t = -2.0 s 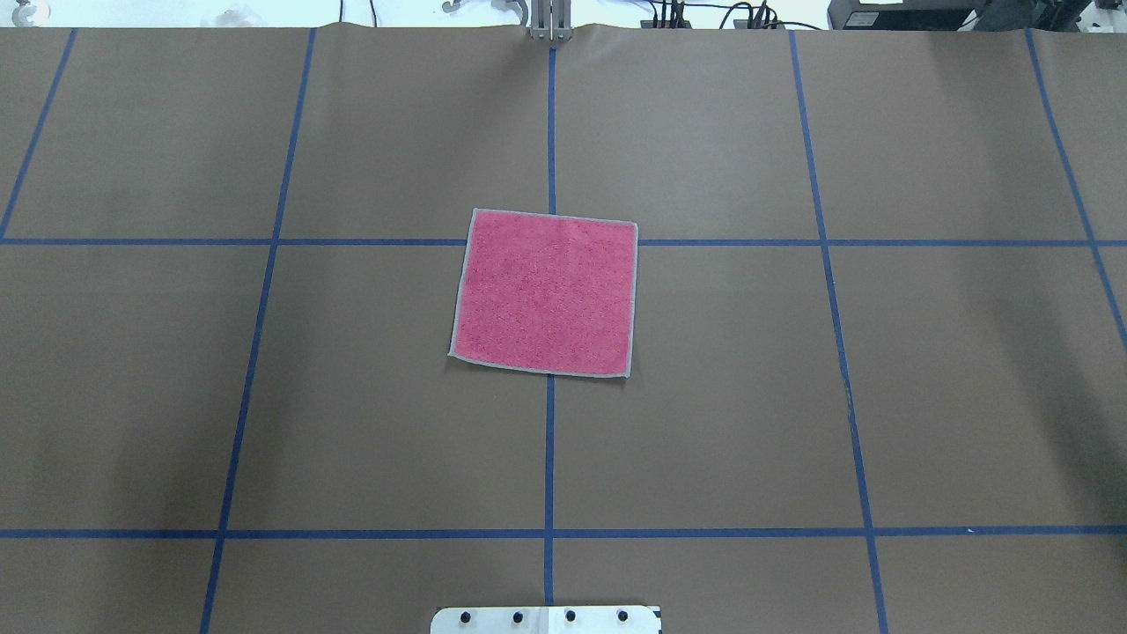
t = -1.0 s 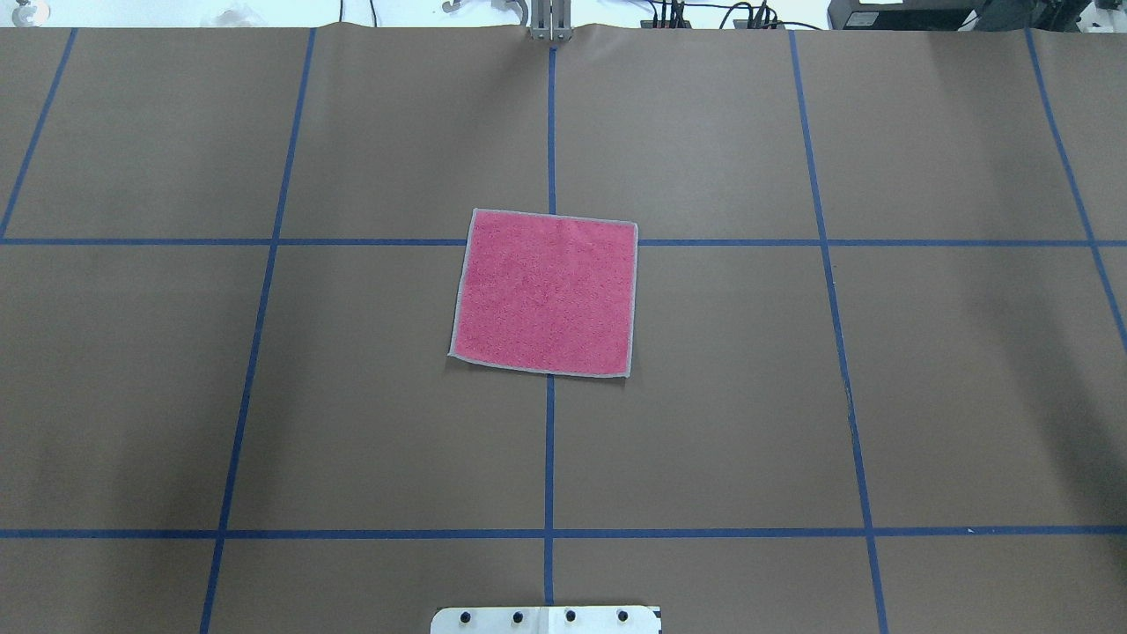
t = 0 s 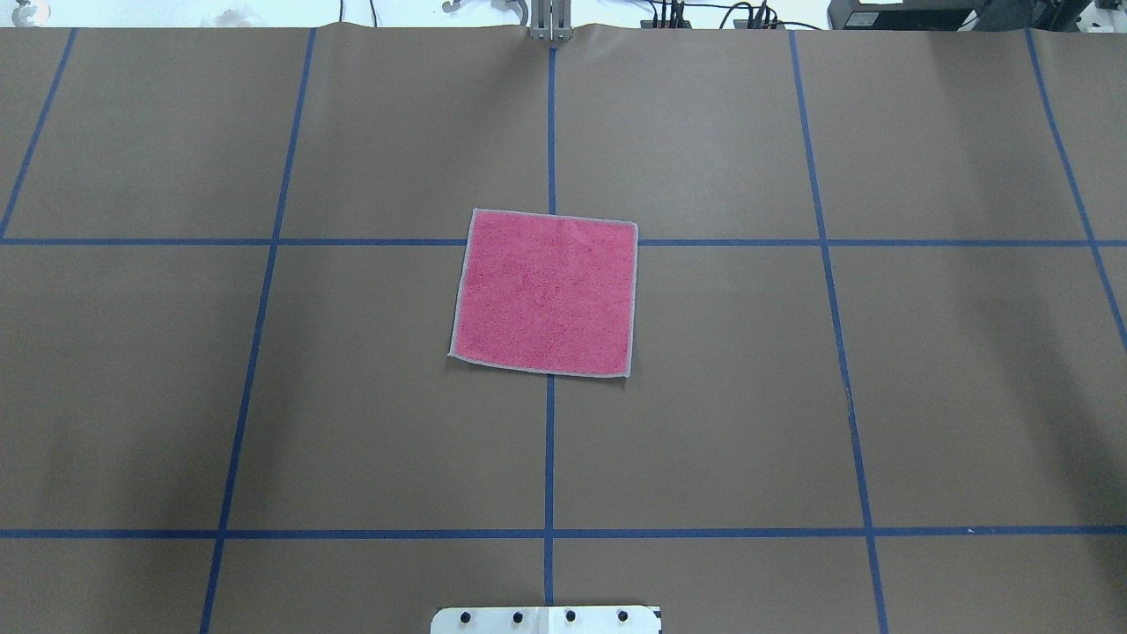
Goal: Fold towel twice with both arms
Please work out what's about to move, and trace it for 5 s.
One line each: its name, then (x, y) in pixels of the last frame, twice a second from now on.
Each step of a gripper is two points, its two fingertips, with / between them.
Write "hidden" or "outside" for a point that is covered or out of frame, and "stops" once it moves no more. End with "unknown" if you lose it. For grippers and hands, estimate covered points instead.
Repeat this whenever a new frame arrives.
robot's left gripper: outside outside outside outside (85, 263)/(149, 241) (216, 293)/(278, 264) (244, 303)/(306, 274) (248, 302)/(310, 272) stops
robot's right gripper: outside outside (1042, 268)/(1103, 282) (909, 279)/(974, 299) (747, 310)/(807, 345) (632, 354)/(685, 397) (601, 346)/(642, 394) (597, 345)/(629, 388) (605, 349)/(635, 389) (612, 360)/(627, 380) (617, 365)/(623, 372)

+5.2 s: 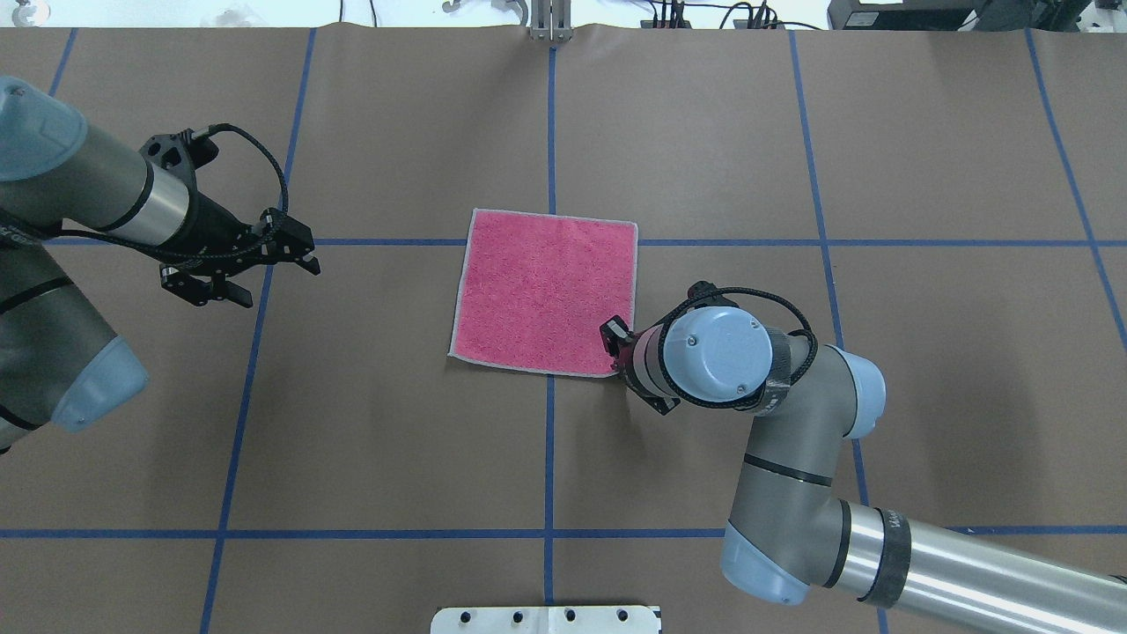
robot's left gripper: (254, 301)/(315, 271) (254, 302)/(316, 272) (257, 305)/(319, 274) (257, 306)/(319, 275) (257, 306)/(319, 275) (264, 308)/(326, 278) (334, 335)/(393, 302) (401, 362)/(457, 325) (428, 367)/(483, 329) (440, 372)/(491, 334) (448, 388)/(496, 353)
robot's right gripper: (618, 365)/(624, 373) (619, 362)/(627, 372) (622, 362)/(627, 369) (621, 360)/(627, 369) (623, 363)/(626, 367) (625, 364)/(625, 364) (636, 366)/(637, 366) stops

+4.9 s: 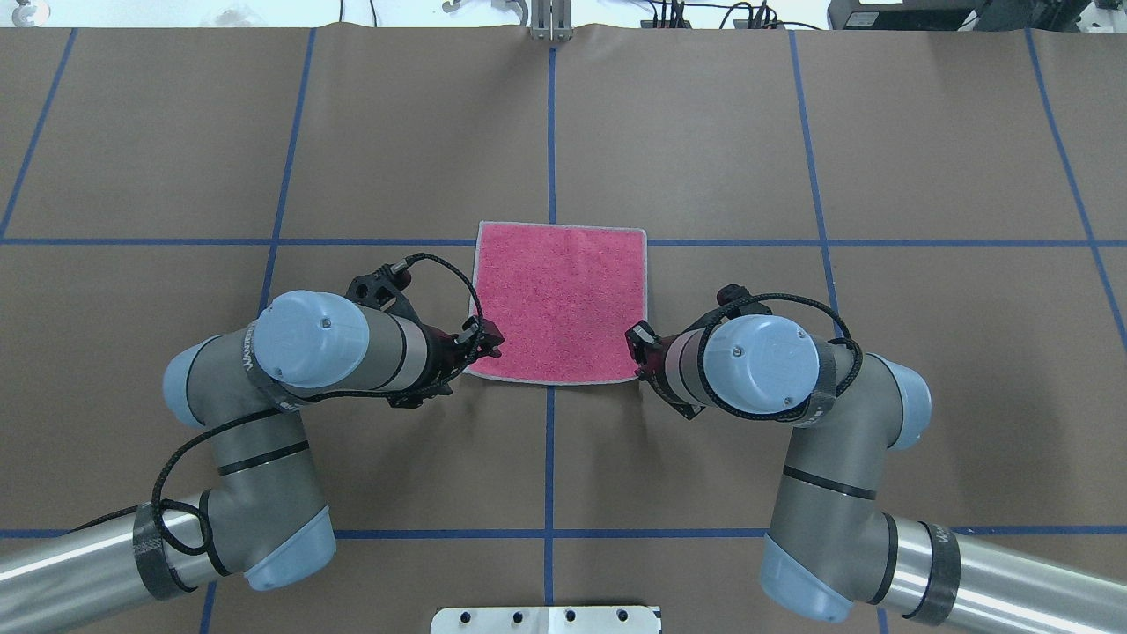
pink and gray towel: (560, 303) (560, 303) (560, 303) (560, 303) (561, 303) (562, 304) (564, 306) (566, 311) (569, 331) (572, 350) (572, 348)
robot's left gripper: (447, 386)/(496, 350) (455, 386)/(493, 358) (457, 379)/(490, 355) (460, 379)/(489, 356) (468, 376)/(487, 361) (467, 376)/(485, 361) (476, 371)/(480, 368) (478, 367)/(478, 367) (488, 392)/(489, 391) (503, 404)/(503, 404) (493, 376)/(493, 376)
robot's right gripper: (643, 372)/(643, 372) (643, 371)/(644, 372) (645, 371)/(645, 371) (645, 371)/(645, 371) (646, 371)/(646, 372) (648, 372)/(648, 372) (648, 372)/(649, 372) (651, 373)/(651, 374) (653, 397)/(653, 397) (651, 408)/(651, 409) (658, 363)/(659, 363)

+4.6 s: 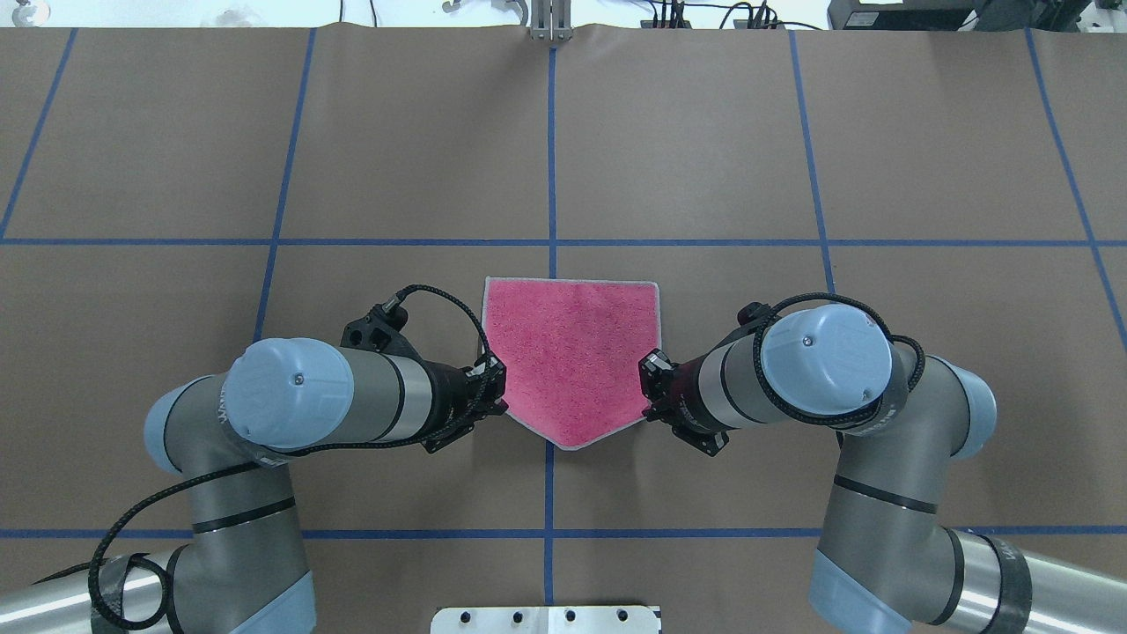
pink and gray towel: (572, 356) (572, 345) (572, 335) (572, 328) (572, 326) stops
robot's left gripper: (503, 399)/(503, 399) (489, 370)/(489, 370) (496, 339)/(496, 339) (492, 320)/(492, 319) (494, 310)/(494, 310) (489, 306)/(489, 306) (489, 304)/(489, 303) (493, 285)/(500, 275) (473, 285)/(512, 238) (472, 282)/(516, 233) (458, 267)/(502, 217)
robot's right gripper: (654, 399)/(654, 400) (657, 351)/(658, 351) (658, 336)/(658, 336) (658, 327)/(659, 328) (652, 308)/(653, 309) (656, 295)/(657, 295) (657, 293)/(657, 294) (647, 271)/(664, 296) (634, 242)/(669, 296) (639, 279)/(676, 332) (633, 321)/(669, 369)

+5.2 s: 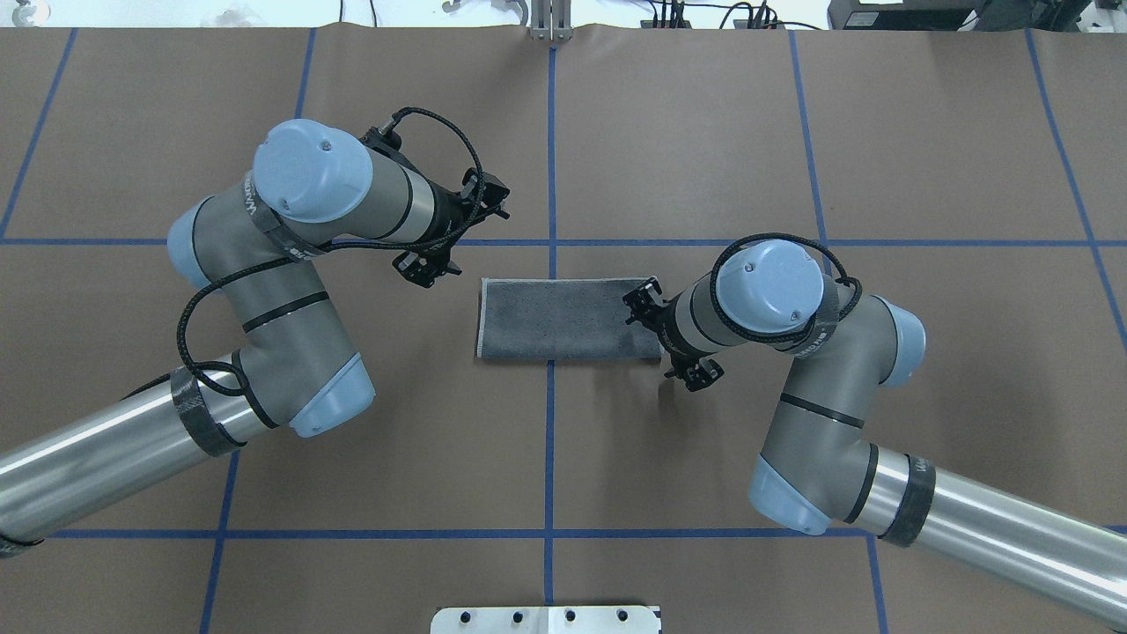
pink and gray towel: (570, 319) (570, 319) (569, 320) (569, 330) (569, 350) (569, 370) (557, 388) (545, 401) (539, 407) (535, 411) (532, 414)
robot's left gripper: (456, 266)/(500, 216) (457, 270)/(501, 219) (458, 270)/(502, 220) (457, 270)/(501, 220) (445, 267)/(490, 215) (427, 265)/(471, 212) stops
robot's right gripper: (636, 329)/(669, 373) (644, 342)/(663, 367) (652, 348)/(662, 362) (650, 353)/(651, 353) (652, 368)/(652, 369) (628, 426)/(629, 427) (585, 458)/(585, 458) (551, 469)/(552, 470) (537, 470)/(538, 470) (530, 472)/(531, 473) (517, 479)/(517, 479)

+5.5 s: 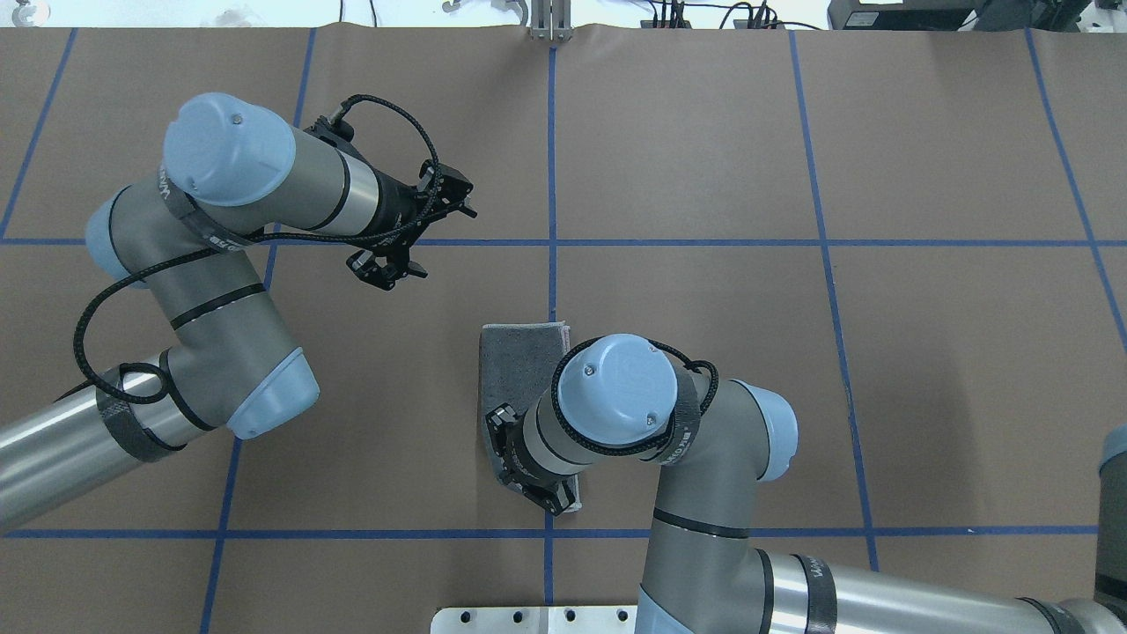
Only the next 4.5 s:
robot's left gripper: (424, 269)/(469, 215) (424, 270)/(469, 216) (423, 270)/(468, 216) (422, 273)/(467, 219) (410, 328)/(456, 276) (418, 415)/(463, 362) (440, 479)/(476, 429) (450, 513)/(484, 469) (459, 508)/(489, 470) (475, 502)/(501, 469)
robot's right gripper: (508, 477)/(508, 477) (504, 475)/(505, 476) (500, 472)/(503, 477) (486, 448)/(517, 492) (552, 374)/(594, 433) (633, 289)/(676, 345) (649, 279)/(693, 334) stops

